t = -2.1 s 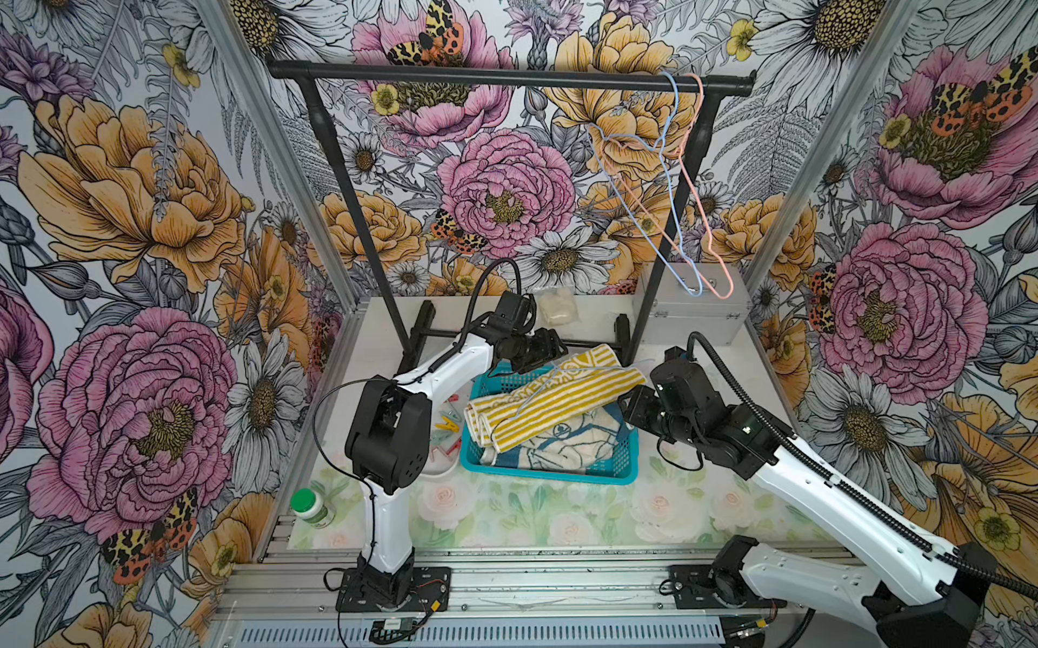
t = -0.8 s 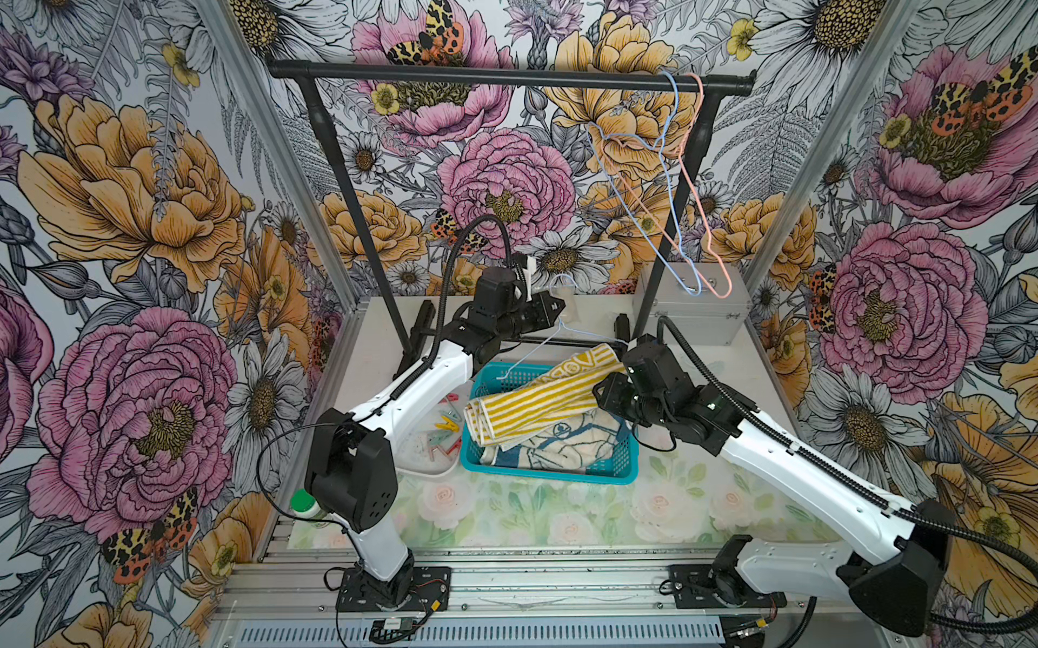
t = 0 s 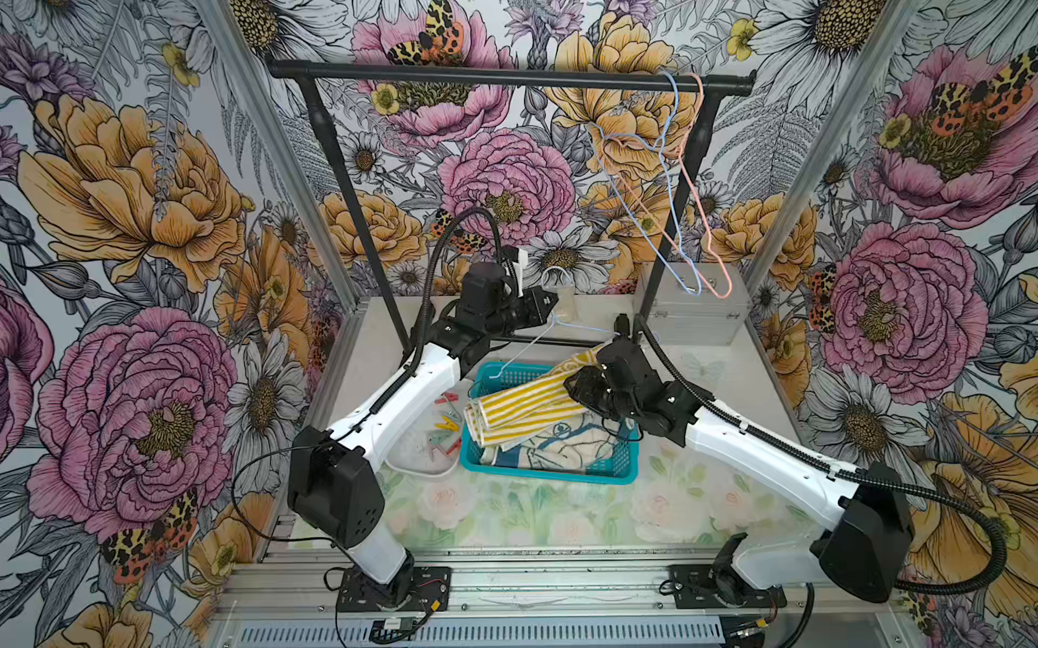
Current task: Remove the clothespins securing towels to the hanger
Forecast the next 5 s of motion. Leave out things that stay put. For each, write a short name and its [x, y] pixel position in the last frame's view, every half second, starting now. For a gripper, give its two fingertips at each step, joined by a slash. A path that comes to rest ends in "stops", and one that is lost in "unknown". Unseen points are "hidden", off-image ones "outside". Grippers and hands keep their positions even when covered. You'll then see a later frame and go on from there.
light blue wire hanger: [551, 339] [551, 340] [550, 350] [550, 353] [551, 354] [553, 355] [555, 355] [556, 353] [556, 334] [556, 307] [541, 280]
robot's left gripper: [555, 298]/[557, 297] [555, 299]/[557, 298] [553, 311]/[554, 311] [555, 317]/[556, 316] [553, 320]/[555, 320] [556, 322]/[557, 322] [558, 321]/[559, 321] [558, 320]/[560, 319] [553, 291]/[555, 291] [553, 263]/[555, 263] [524, 220]/[526, 220]
robot's right gripper: [566, 382]/[582, 392] [565, 375]/[574, 380] [567, 369]/[577, 376] [557, 376]/[569, 384] [549, 389]/[562, 398] [544, 400]/[556, 409] [546, 399]/[554, 404] [548, 399]/[549, 399] [557, 398]/[558, 398] [563, 402]/[564, 402] [569, 419]/[569, 419]

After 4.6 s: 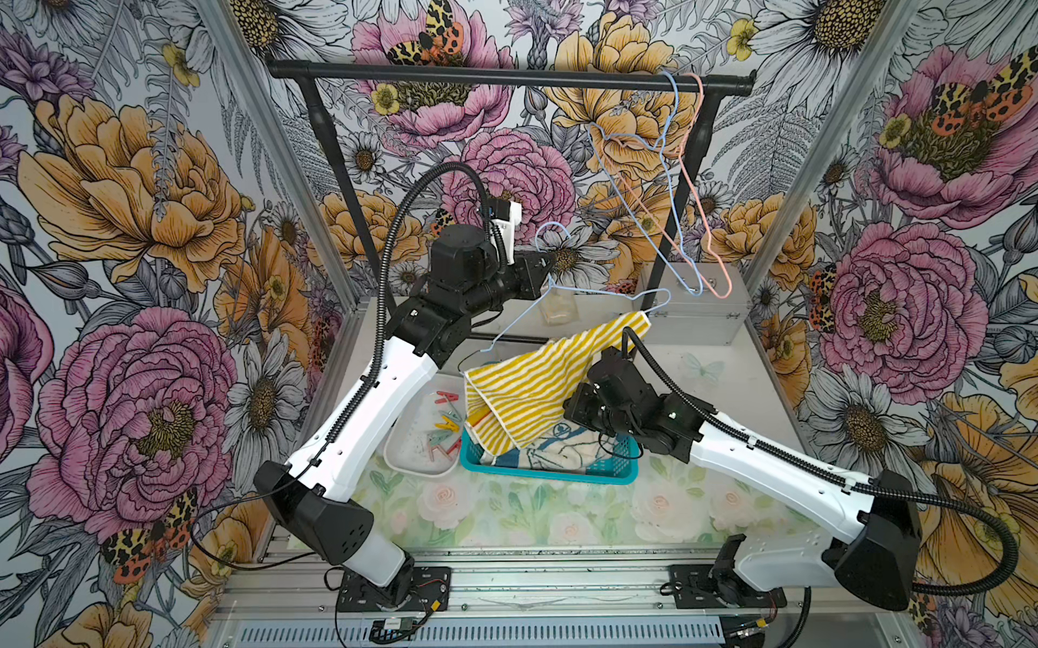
light blue wire hanger: [556, 303] [538, 275] [519, 246] [475, 281] [442, 295] [431, 303] stops
yellow striped towel: [542, 384] [542, 395] [542, 407] stops
light blue wire hanger: [657, 194] [651, 193] [646, 191] [683, 197] [676, 195] stops
robot's left gripper: [551, 257]/[554, 257] [516, 212]/[518, 212] [498, 184]/[500, 184] [450, 226]/[452, 225] [416, 253]/[418, 252] [394, 269]/[395, 267] stops
robot's right gripper: [564, 405]/[565, 405] [570, 424]/[571, 424] [580, 445]/[580, 445] [575, 422]/[589, 426] [556, 409]/[576, 408] [470, 409]/[491, 394] [426, 407]/[445, 387] [430, 387]/[446, 374] [436, 374]/[454, 363] [428, 385]/[447, 372] [434, 378]/[453, 366]

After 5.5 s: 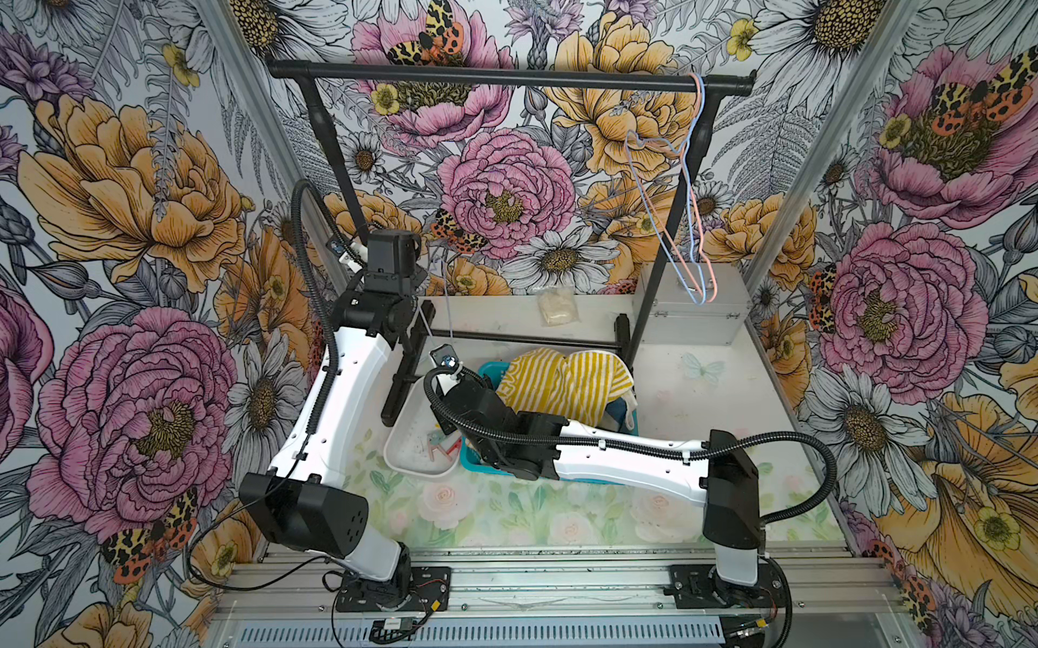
light blue wire hanger: [431, 303] [436, 301] [457, 296] [497, 278] [532, 224] [568, 170] [576, 157] [571, 190] [580, 194] [583, 194] [566, 198]
robot's left gripper: [392, 273]/[393, 271] [397, 272]/[404, 264] [413, 272]/[443, 240] [450, 253]/[487, 242] [447, 269]/[486, 270] [449, 304]/[489, 305] [445, 313]/[484, 313] [434, 319]/[474, 317] [387, 328]/[432, 320] [378, 406]/[419, 395] [389, 397]/[428, 391]
robot's right gripper: [439, 377]/[449, 371] [456, 365]/[457, 365] [500, 348]/[501, 347] [527, 348]/[528, 348] [555, 328]/[557, 328] [602, 250]/[603, 250] [594, 243]/[595, 243] [578, 278]/[606, 279] [619, 343]/[673, 335] [643, 413]/[693, 403] [677, 412]/[727, 413]

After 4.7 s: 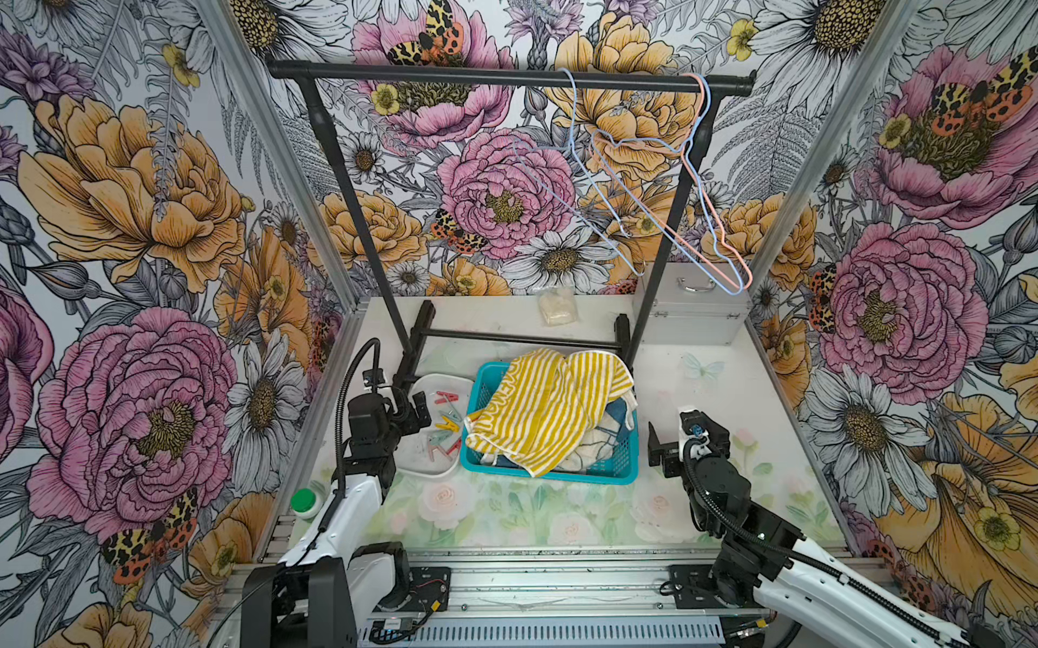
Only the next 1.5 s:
robot's left gripper: [382, 404]/[423, 395] [382, 394]/[421, 387] [383, 378]/[421, 372] [395, 377]/[434, 373]
robot's right gripper: [651, 423]/[699, 415] [684, 415]/[731, 417] [672, 387]/[714, 388] [673, 375]/[713, 376]

